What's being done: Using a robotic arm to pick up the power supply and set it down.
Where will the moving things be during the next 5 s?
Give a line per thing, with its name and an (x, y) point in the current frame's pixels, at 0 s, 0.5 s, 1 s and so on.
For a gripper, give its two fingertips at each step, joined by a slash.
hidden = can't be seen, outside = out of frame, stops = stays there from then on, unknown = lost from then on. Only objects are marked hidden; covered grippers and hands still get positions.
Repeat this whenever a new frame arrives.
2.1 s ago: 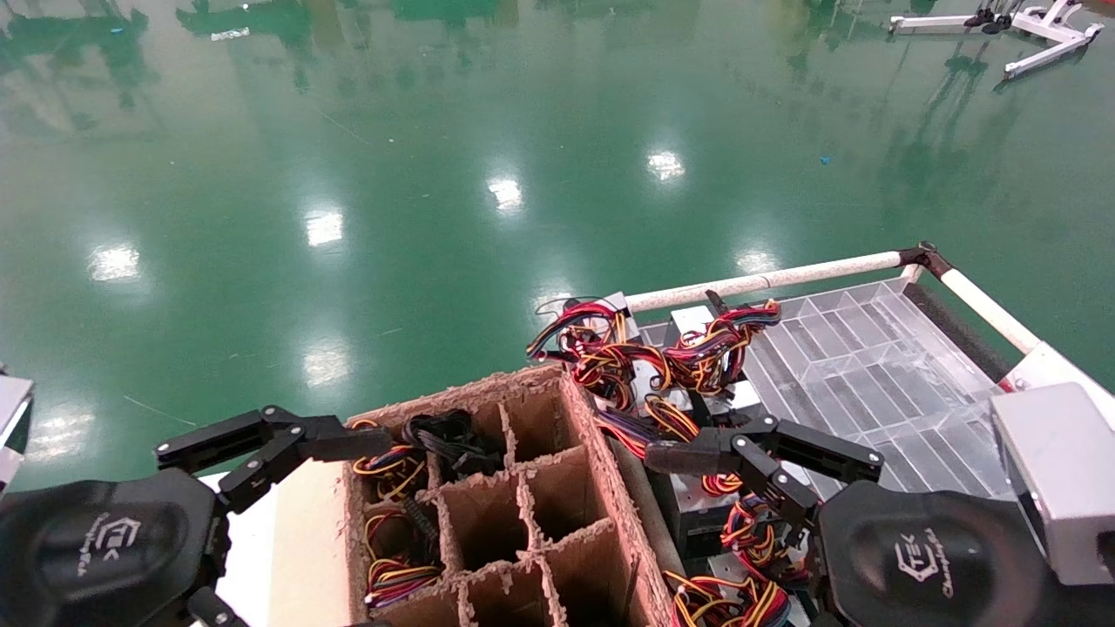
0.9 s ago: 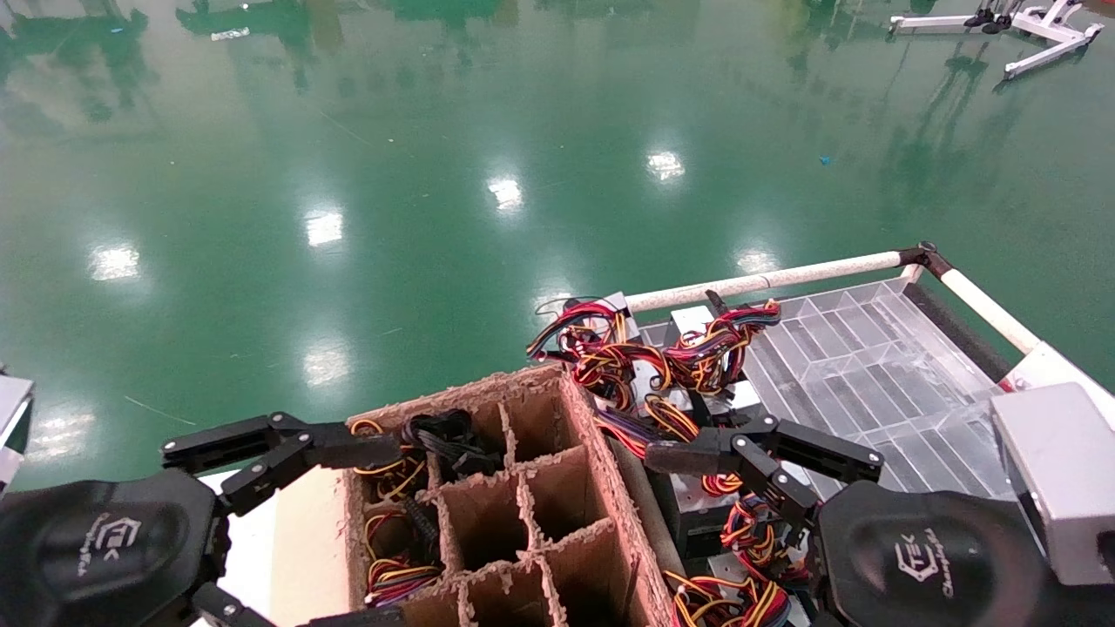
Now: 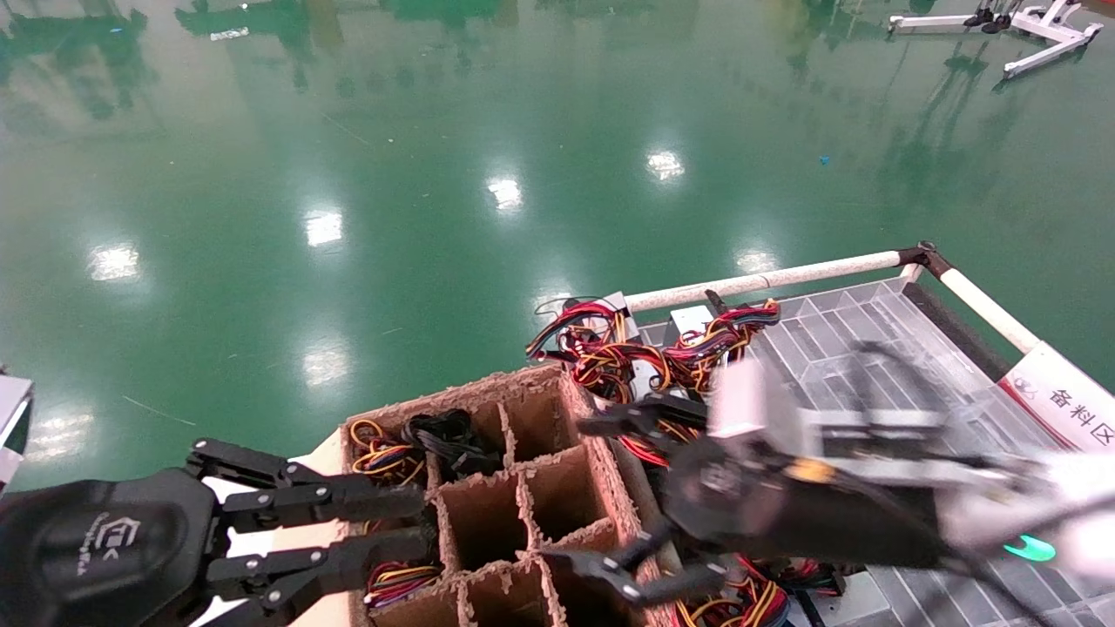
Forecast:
grey power supply with black cables: (469, 479) (469, 479) (469, 479) (469, 479) (469, 478) (469, 475) (467, 442) (491, 357) (678, 178) (765, 245) (832, 303)
robot's left gripper: (421, 541)/(420, 488) (423, 520)/(423, 508) (423, 519)/(423, 509) (422, 536)/(421, 493) (411, 578)/(410, 462) (392, 616)/(393, 440) (386, 625)/(389, 436) stops
robot's right gripper: (558, 551)/(576, 451) (465, 508)/(482, 426) (453, 486)/(463, 415) (452, 472)/(458, 425) (449, 459)/(452, 443) (447, 428)/(449, 419) (449, 349)/(452, 340) (504, 191)/(507, 182) (684, 7)/outside (819, 66)/(825, 56) (864, 159)/(869, 151)

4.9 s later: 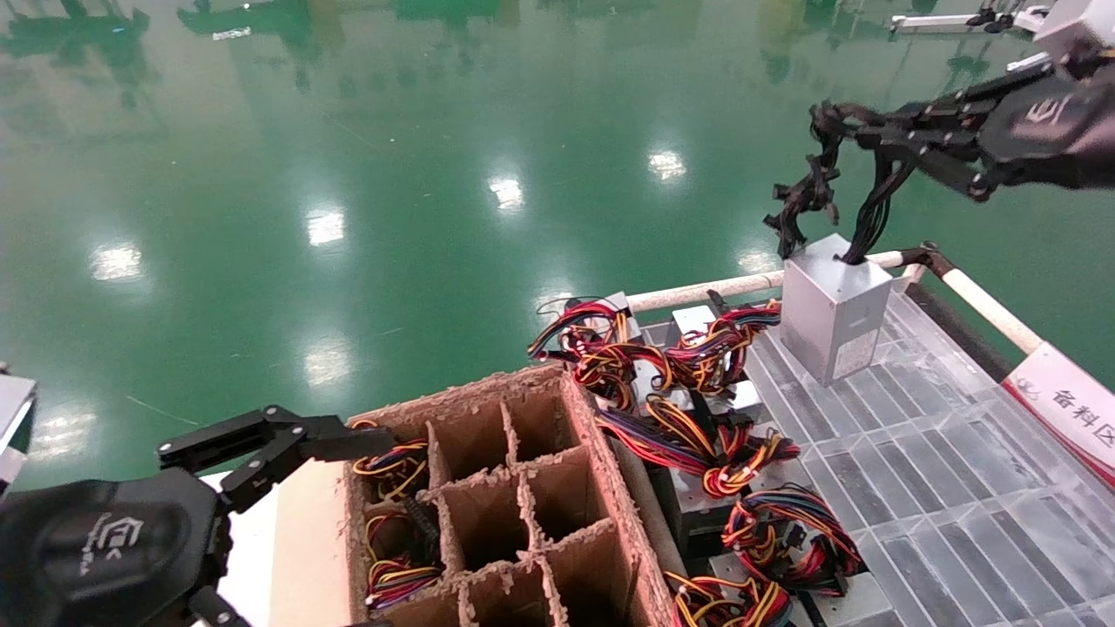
grey power supply with black cables: (834, 300) (821, 315) (806, 325) (786, 327) (766, 330) (762, 337) (767, 343) (779, 347) (788, 354) (789, 370) (786, 379)
robot's right gripper: (862, 144)/(867, 136) (854, 192)/(859, 186) (810, 201)/(815, 195) (770, 199)/(776, 194) (761, 200)/(766, 196) (784, 229)/(790, 225) (831, 257)/(836, 253) (854, 260)/(859, 256) (863, 269)/(868, 264) (845, 270)/(850, 265) (820, 274)/(825, 269)

